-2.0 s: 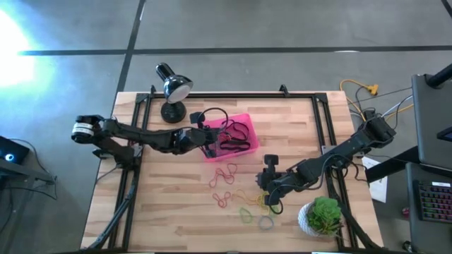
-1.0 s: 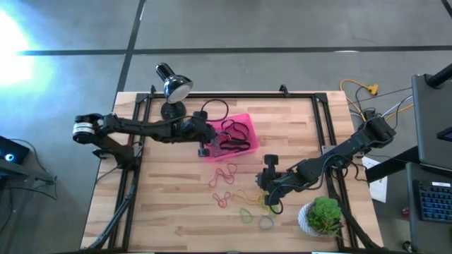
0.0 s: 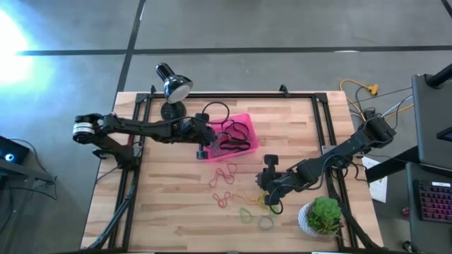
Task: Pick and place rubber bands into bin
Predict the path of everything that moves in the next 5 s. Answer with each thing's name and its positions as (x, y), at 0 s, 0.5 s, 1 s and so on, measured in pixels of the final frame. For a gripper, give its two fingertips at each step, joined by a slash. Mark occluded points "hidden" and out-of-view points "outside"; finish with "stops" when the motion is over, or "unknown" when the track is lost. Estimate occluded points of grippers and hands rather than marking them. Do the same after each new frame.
robot's left gripper: (216, 137)/(216, 137) (217, 134)/(217, 134) (218, 135)/(218, 135) (217, 133)/(218, 138) (215, 147)/(215, 152) (215, 156)/(214, 161) stops
robot's right gripper: (256, 180)/(256, 177) (256, 180)/(256, 177) (256, 180)/(256, 177) (257, 180)/(257, 177) (259, 189)/(259, 186) (264, 195)/(264, 192) (268, 193)/(268, 190) (269, 190)/(268, 187) (268, 188)/(268, 188) (266, 186)/(266, 186) (247, 152)/(247, 152)

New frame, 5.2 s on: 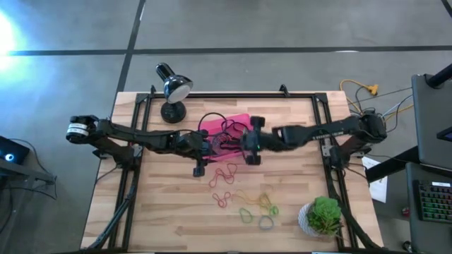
robot's left gripper: (217, 154)/(217, 160) (217, 154)/(217, 160) (217, 154)/(217, 160) (217, 156)/(217, 162) (213, 182)/(211, 188) (214, 192)/(212, 198) stops
robot's right gripper: (243, 139)/(243, 139) (243, 136)/(243, 134) (247, 148)/(248, 143) (255, 178)/(254, 174) (255, 205)/(254, 202) (263, 217)/(262, 214) (263, 208)/(262, 206) (265, 203)/(264, 200) stops

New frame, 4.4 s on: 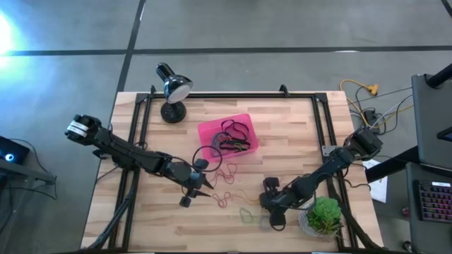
robot's right gripper: (264, 205)/(264, 203) (265, 204)/(265, 204) (267, 193)/(267, 193) (266, 189)/(266, 189) (266, 195)/(266, 190) (262, 196)/(262, 193) (264, 196)/(263, 193) (263, 196)/(263, 193) (264, 195)/(264, 193) stops

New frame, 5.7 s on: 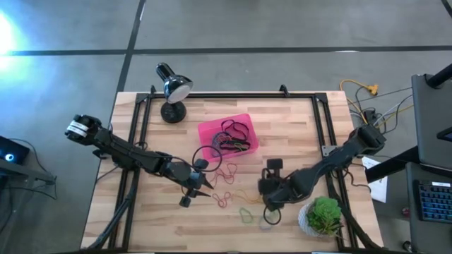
robot's left gripper: (213, 189)/(211, 195) (213, 189)/(211, 195) (213, 189)/(211, 195) (213, 189)/(211, 195) (214, 189)/(211, 195) (217, 189)/(215, 195) (224, 178)/(223, 184) (222, 187)/(220, 193) (220, 194)/(218, 199) (222, 200)/(221, 206) (225, 203)/(223, 208)
robot's right gripper: (265, 180)/(265, 180) (249, 144)/(249, 144) (241, 125)/(241, 125) (241, 127)/(241, 125) (239, 131)/(242, 124) (236, 149)/(236, 141) (246, 185)/(244, 177) (264, 203)/(263, 196) stops

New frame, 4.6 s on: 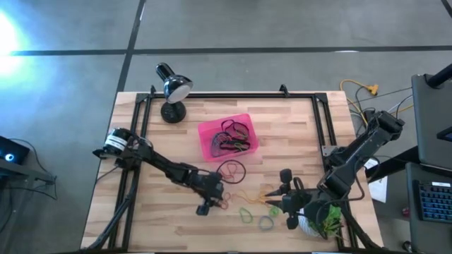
small red rubber band: (222, 200) (223, 201) (225, 203) (226, 204) (225, 197) (224, 188) hidden (224, 140) stops
robot's left gripper: (223, 201)/(221, 207) (225, 203)/(223, 208) (230, 209)/(228, 214) (229, 207)/(229, 208) (229, 202)/(229, 202) (230, 168)/(230, 168) (228, 135)/(228, 135) (226, 131)/(227, 133) (226, 129)/(227, 134) (221, 168)/(219, 174) (218, 176)/(217, 181)

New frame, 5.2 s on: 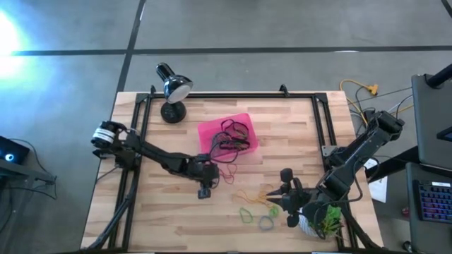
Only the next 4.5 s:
long red rubber band: (223, 176) (223, 176) (223, 176) (223, 176) (223, 176) (223, 176) (218, 182) (212, 189) (209, 192) (208, 193)
robot's left gripper: (215, 178)/(216, 183) (215, 180)/(215, 185) (212, 186)/(211, 191) (213, 184)/(212, 189) (216, 186)/(215, 191) (212, 194)/(212, 199) (204, 207)/(203, 212) (191, 215)/(190, 220) (202, 194)/(203, 200) (217, 186)/(217, 191)

